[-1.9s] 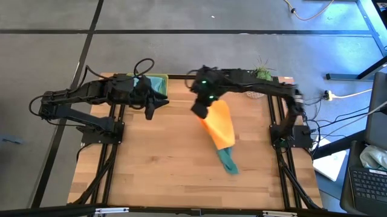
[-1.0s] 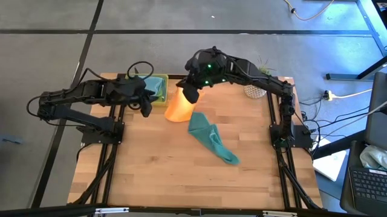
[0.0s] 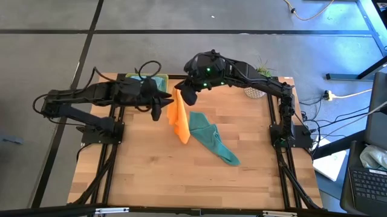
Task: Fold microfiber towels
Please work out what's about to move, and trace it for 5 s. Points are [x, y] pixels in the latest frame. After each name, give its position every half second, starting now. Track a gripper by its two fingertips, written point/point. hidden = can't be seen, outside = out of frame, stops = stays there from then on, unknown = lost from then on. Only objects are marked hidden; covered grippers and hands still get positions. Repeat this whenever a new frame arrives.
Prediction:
orange microfiber towel: [178, 116] [180, 112] [179, 108] [179, 109] [179, 110] [179, 113] [179, 129] [178, 142] stops
teal microfiber towel: [212, 137] [212, 137] [212, 137] [212, 137] [212, 137] [212, 137] [212, 137] [212, 137] [218, 139] [241, 142] [251, 135]
robot's left gripper: [172, 96]/[173, 101] [174, 88]/[177, 91] [173, 84]/[177, 88] [165, 88]/[169, 91] [169, 101]/[172, 105] [170, 113]/[173, 117] [159, 106]/[161, 110] [154, 103]/[156, 108] [160, 114]/[160, 119] stops
robot's right gripper: [175, 87]/[175, 87] [172, 85]/[172, 85] [172, 87]/[172, 87] [173, 86]/[173, 86] [176, 82]/[176, 82] [174, 84]/[174, 84] [174, 118]/[174, 118] [192, 123]/[196, 116] [209, 136]/[211, 132] [243, 134]/[246, 129] [258, 128]/[262, 124]

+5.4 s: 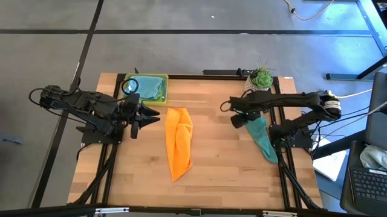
robot's left gripper: [160, 114]/[160, 119] [160, 114]/[160, 119] [160, 114]/[160, 119] [160, 114]/[160, 119] [160, 114]/[160, 118] [161, 113]/[161, 117] [176, 113]/[176, 120] [178, 143]/[176, 149] [180, 164]/[178, 169] [170, 183]/[165, 186] [176, 173]/[172, 175]
robot's right gripper: [245, 121]/[250, 119] [211, 118]/[215, 115] [190, 127]/[193, 123] [179, 136]/[181, 132] [199, 148]/[200, 144] [203, 140]/[206, 135] [223, 128]/[227, 123] [245, 129]/[246, 123] [248, 140]/[249, 133] [242, 177]/[242, 172] [240, 181]/[240, 176]

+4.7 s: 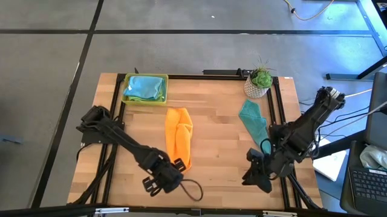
orange microfiber towel: [178, 142] [178, 142] [178, 142] [178, 142] [178, 142] [178, 140] [184, 145] [184, 146] [184, 146] [176, 149] [171, 146]
robot's left gripper: [172, 179]/[167, 182] [178, 169]/[174, 172] [178, 172]/[174, 174] [173, 175]/[169, 177] [173, 176]/[171, 177] [179, 172]/[179, 172] [188, 150]/[188, 150] [188, 125]/[188, 125] [187, 123]/[187, 123] [178, 128]/[178, 128] [168, 131]/[168, 131]
robot's right gripper: [242, 184]/[242, 179] [240, 181]/[240, 176] [238, 177]/[239, 172] [239, 179]/[240, 174] [239, 179]/[240, 174] [237, 172]/[239, 166] [222, 146]/[224, 139] [213, 135]/[214, 126] [197, 126]/[199, 116] [180, 124]/[180, 113] [176, 134]/[173, 123]

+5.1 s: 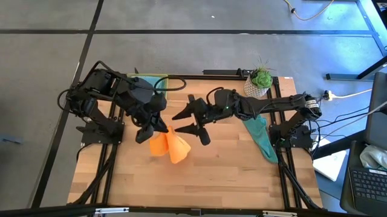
orange microfiber towel: [170, 145] [172, 143] [164, 136] [164, 131] [164, 134] [164, 133] [164, 132] [167, 132] [182, 121] [183, 125] [176, 138]
robot's left gripper: [167, 131]/[167, 131] [168, 125]/[168, 125] [159, 115]/[159, 115] [158, 110]/[158, 110] [158, 109]/[158, 109] [158, 107]/[158, 107] [158, 106]/[158, 106] [154, 113]/[154, 113] [159, 109]/[159, 109] [158, 89]/[158, 89] [156, 135]/[156, 135]
robot's right gripper: [175, 131]/[172, 120] [172, 136]/[169, 126] [179, 144]/[177, 140] [177, 146]/[177, 146] [177, 145]/[177, 143] [178, 147]/[177, 144] [179, 147]/[178, 143] [192, 141]/[192, 141] [204, 110]/[204, 109] [208, 94]/[208, 93] [215, 142]/[215, 141]

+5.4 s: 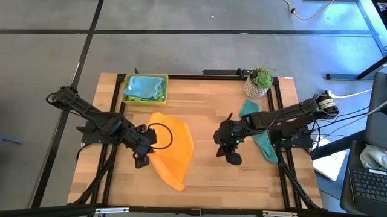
orange microfiber towel: [171, 149] [173, 145] [176, 132] [174, 127] [169, 121] [163, 115] [160, 112] [161, 112] [168, 110] [183, 96] [193, 111]
robot's left gripper: [153, 151]/[153, 151] [160, 132]/[160, 132] [164, 111]/[164, 111] [163, 107]/[163, 107] [159, 99]/[159, 99] [153, 87]/[153, 87] [152, 86]/[152, 86] [152, 86]/[152, 86] [151, 85]/[151, 85] [169, 73]/[169, 73] [172, 99]/[172, 99]
robot's right gripper: [217, 157]/[217, 156] [206, 149]/[205, 147] [184, 116]/[184, 111] [164, 111]/[164, 103] [165, 120]/[164, 113] [167, 119]/[166, 116] [172, 122]/[172, 118] [174, 120]/[174, 118] [194, 108]/[194, 107] [205, 80]/[205, 80] [215, 114]/[215, 114]

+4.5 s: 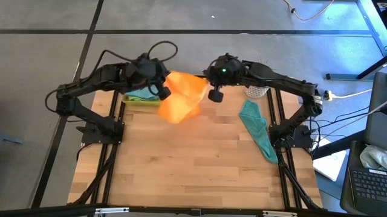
orange microfiber towel: [183, 96] [193, 111] [194, 132] [194, 135] [195, 132] [195, 131] stops
robot's left gripper: [169, 73]/[169, 73] [172, 99]/[172, 99] [168, 142]/[168, 142] [170, 135]/[170, 135] [172, 120]/[172, 120] [174, 115]/[174, 115] [174, 115]/[175, 115] [171, 115]/[172, 116] [166, 126]/[167, 127] [164, 132]/[166, 133] [165, 127]/[169, 129]
robot's right gripper: [205, 80]/[205, 80] [215, 114]/[215, 114] [220, 156]/[220, 156] [221, 146]/[221, 146] [219, 127]/[219, 127] [223, 125]/[223, 125] [221, 122]/[221, 121] [220, 125]/[222, 121] [222, 117]/[226, 110] [217, 128]/[220, 123] [216, 130]/[220, 124]

